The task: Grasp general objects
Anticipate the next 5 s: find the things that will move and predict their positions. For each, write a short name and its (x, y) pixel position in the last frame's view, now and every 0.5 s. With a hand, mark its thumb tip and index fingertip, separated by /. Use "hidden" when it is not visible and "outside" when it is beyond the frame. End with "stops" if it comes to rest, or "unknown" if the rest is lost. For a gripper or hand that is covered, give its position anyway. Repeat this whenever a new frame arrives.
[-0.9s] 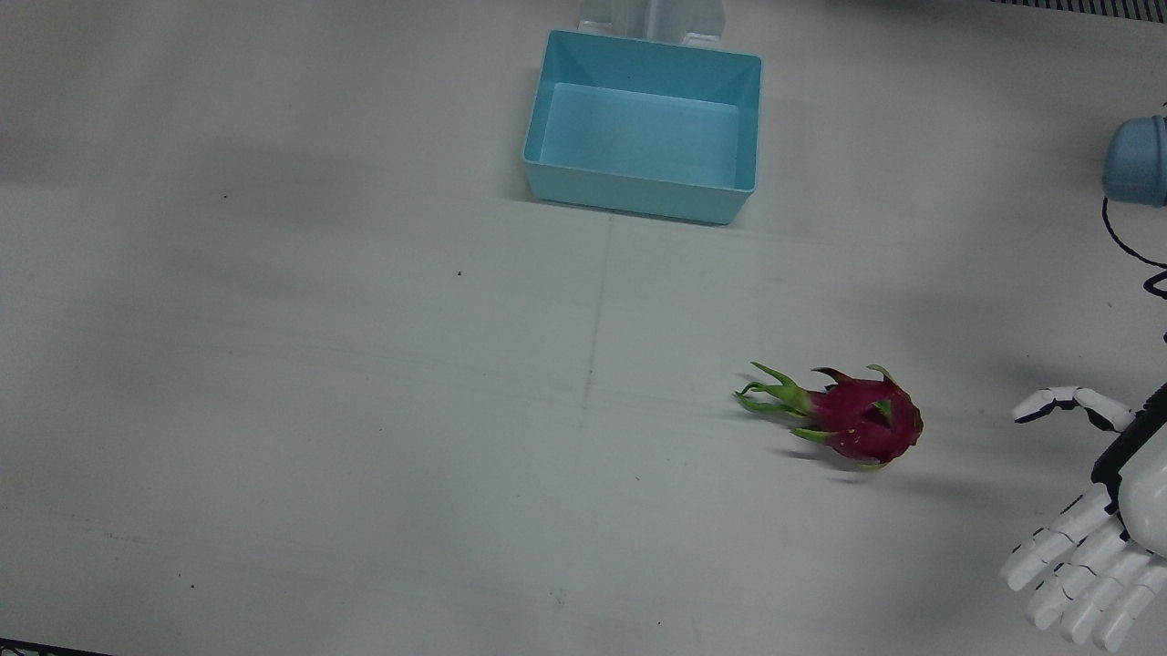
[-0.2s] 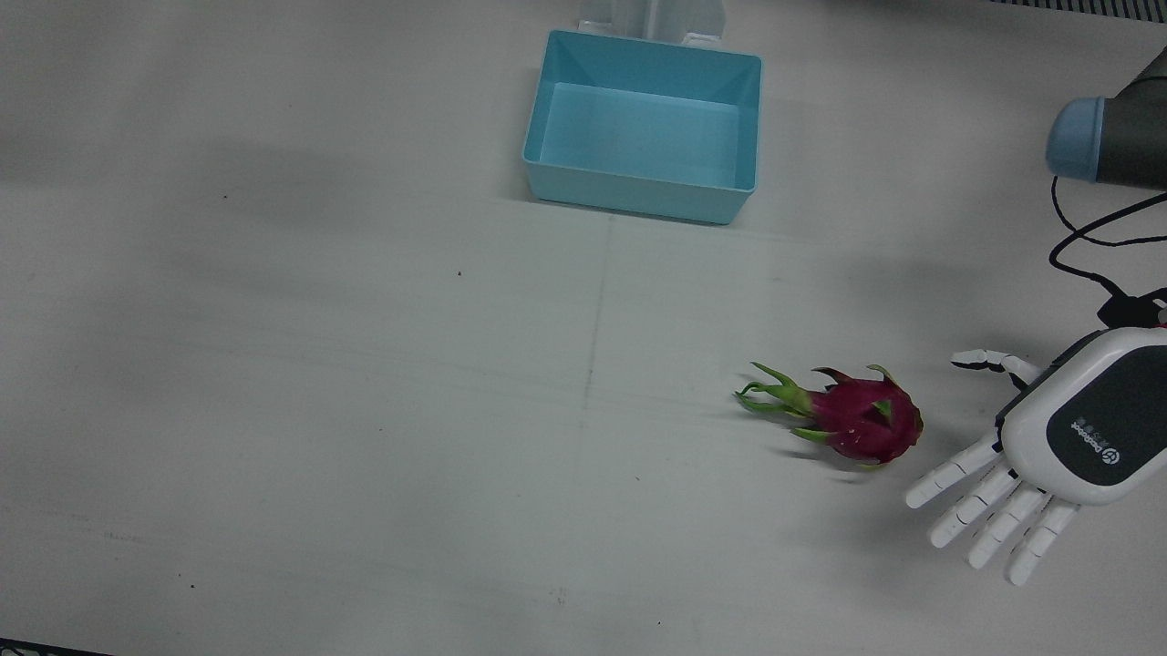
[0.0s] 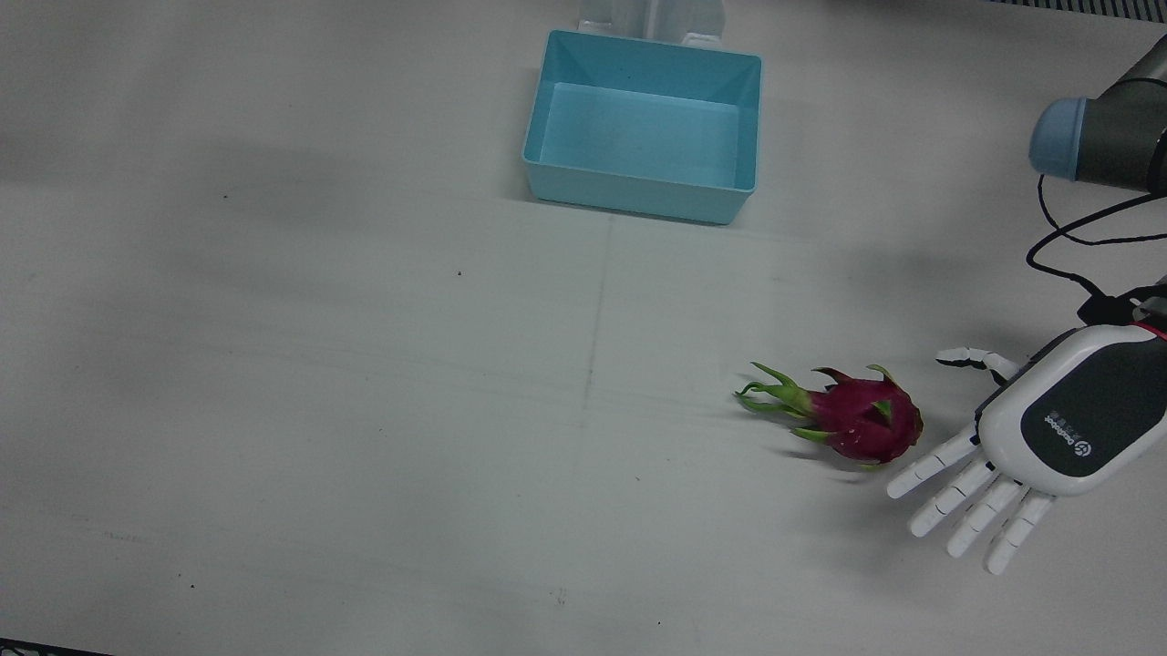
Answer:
pink dragon fruit: (852, 414) (852, 414) (852, 414) (851, 412) (850, 401) (850, 391) (850, 388) (832, 349) (814, 304) (806, 235) (798, 166)
white five-fingered robot hand: (937, 357)/(890, 492) (896, 354)/(845, 479) (896, 363)/(849, 489) (895, 369)/(853, 493) (885, 355)/(854, 466) (874, 342)/(855, 442) (869, 341)/(857, 439) (854, 302)/(838, 401) (840, 257)/(817, 357) (838, 189)/(802, 290) (836, 121)/(787, 223)

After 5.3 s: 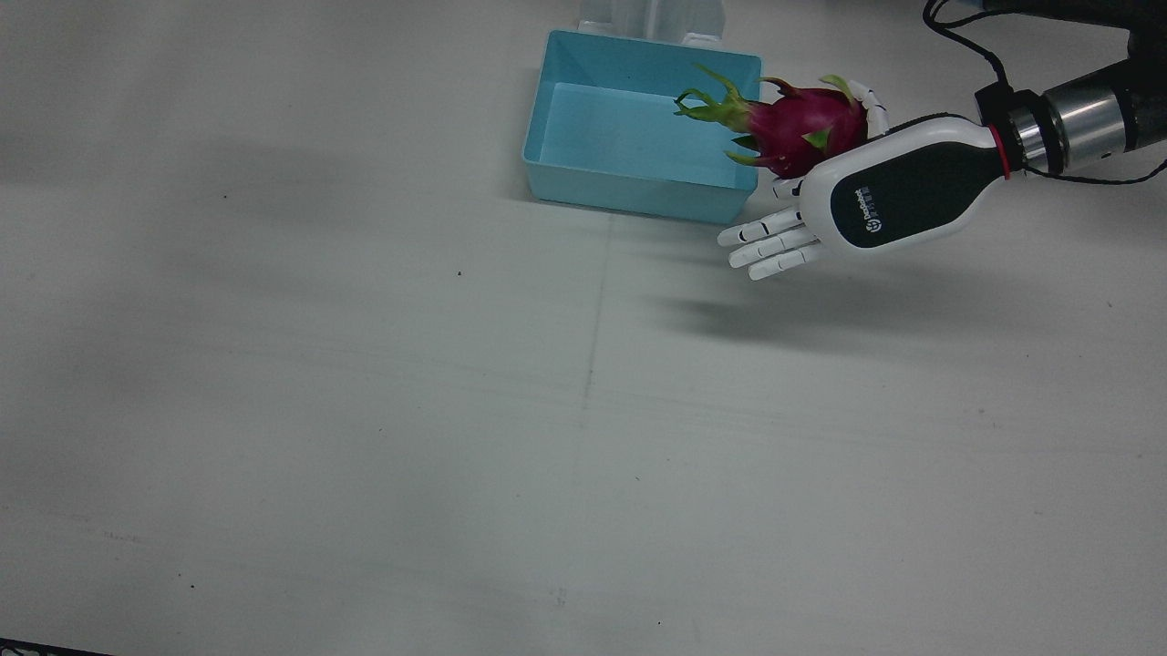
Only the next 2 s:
pink dragon fruit: (793, 128) (735, 79) (677, 31) (657, 50) (648, 89)
white five-fingered robot hand: (835, 84)/(779, 186) (781, 46)/(718, 134) (727, 9)/(658, 83) (719, 4)/(622, 89) (725, 10)/(595, 111)

